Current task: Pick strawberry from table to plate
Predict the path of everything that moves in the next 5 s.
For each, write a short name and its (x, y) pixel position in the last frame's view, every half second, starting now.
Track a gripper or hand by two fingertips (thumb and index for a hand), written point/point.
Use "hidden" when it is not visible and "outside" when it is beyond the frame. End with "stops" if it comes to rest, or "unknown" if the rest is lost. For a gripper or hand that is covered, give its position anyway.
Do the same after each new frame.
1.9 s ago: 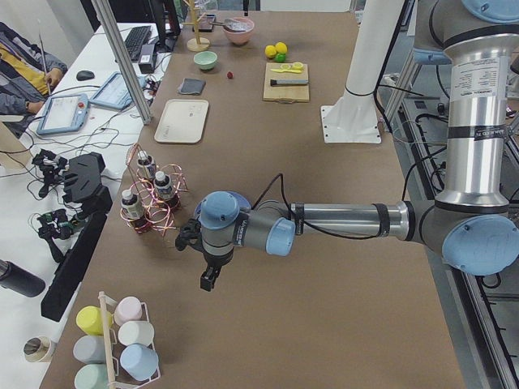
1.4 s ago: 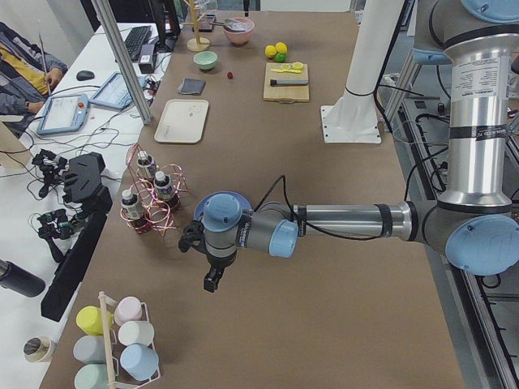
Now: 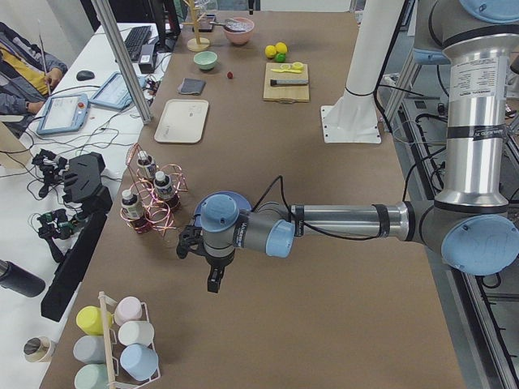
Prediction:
blue plate: (222, 216) (222, 216) (222, 216) (222, 216) (222, 216) (222, 216) (222, 216) (222, 215) (222, 215) (223, 183) (225, 147)
hand on the left: (44, 103)/(43, 109) (44, 103)/(43, 109) (44, 103)/(43, 109) (44, 103)/(43, 109) (43, 100)/(45, 105) (43, 97)/(47, 101) stops
robot's left gripper: (216, 287)/(224, 259) (220, 279)/(228, 252) (219, 278)/(226, 250) (219, 257)/(225, 232) (217, 247)/(223, 224) (217, 244)/(222, 224) (216, 252)/(221, 234) (219, 250)/(222, 237) (221, 242)/(221, 241) (220, 214)/(220, 213) (224, 167)/(224, 166)
robot's right gripper: (251, 16)/(252, 9) (253, 16)/(253, 9) (253, 16)/(254, 9) (254, 16)/(255, 9) (255, 17)/(255, 10) (254, 18)/(255, 11) (254, 18)/(255, 12) (254, 18)/(255, 12) (253, 19)/(253, 12) (243, 26)/(244, 20) (239, 48)/(240, 40)

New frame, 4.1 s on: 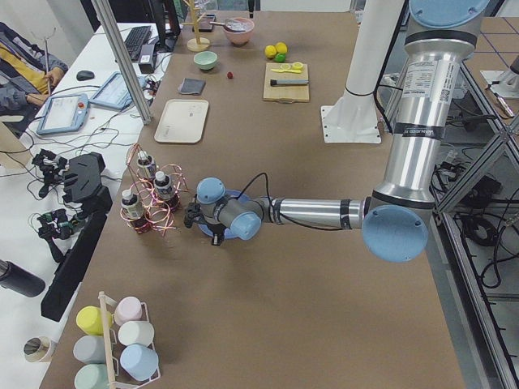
blue plate: (222, 215) (223, 178) (226, 144) (238, 129) (248, 117) (252, 121) (255, 124) stops
red strawberry: (230, 75) (230, 75) (230, 75) (230, 75) (230, 76) (229, 80) (228, 83) (234, 93) (248, 110) (258, 122) (258, 125)
hand on the left: (45, 96)/(49, 99) (43, 96)/(47, 100) (43, 94)/(47, 98) (47, 74)/(52, 77) (51, 58)/(56, 61) (52, 59)/(58, 63) (53, 61)/(59, 65) (53, 61)/(60, 65) (52, 60)/(59, 65) (52, 60)/(58, 64) outside
robot's left gripper: (221, 240)/(222, 239) (219, 208)/(219, 207) (226, 162)/(226, 161) (242, 137)/(242, 136) (254, 133)/(254, 132) (260, 133)/(260, 132) (260, 138)/(258, 126) (240, 154)/(240, 138) (227, 171)/(228, 154) stops
robot's right gripper: (252, 19)/(252, 13) (243, 29)/(244, 23) (238, 51)/(239, 44) (232, 73)/(233, 65) (231, 78)/(232, 72) (230, 78)/(230, 74) (225, 79)/(225, 76) (233, 98)/(234, 95) (253, 119)/(254, 116) (258, 124)/(258, 120) (247, 112)/(250, 103)

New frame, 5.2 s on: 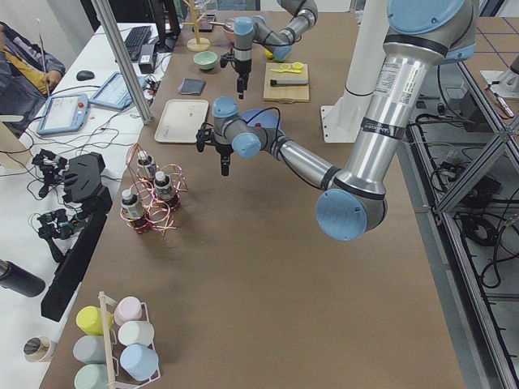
hand on the left: outside outside outside (24, 60)/(27, 65) (33, 89)/(35, 94) (40, 106)/(40, 112) stops
robot's left gripper: (225, 176)/(226, 158) (212, 197)/(217, 177) (210, 226)/(217, 204) (210, 231)/(219, 208) (209, 228)/(217, 205) (220, 249)/(229, 224) (223, 256)/(231, 229) (228, 262)/(236, 234) (229, 261)/(236, 233) (229, 262)/(237, 233) (225, 260)/(233, 232)
robot's right gripper: (240, 98)/(243, 90) (226, 52)/(227, 44) (233, 23)/(232, 17) (240, 14)/(239, 9) (241, 12)/(240, 6) (241, 6)/outside (244, 4)/outside (245, 2)/outside (249, 4)/outside stops

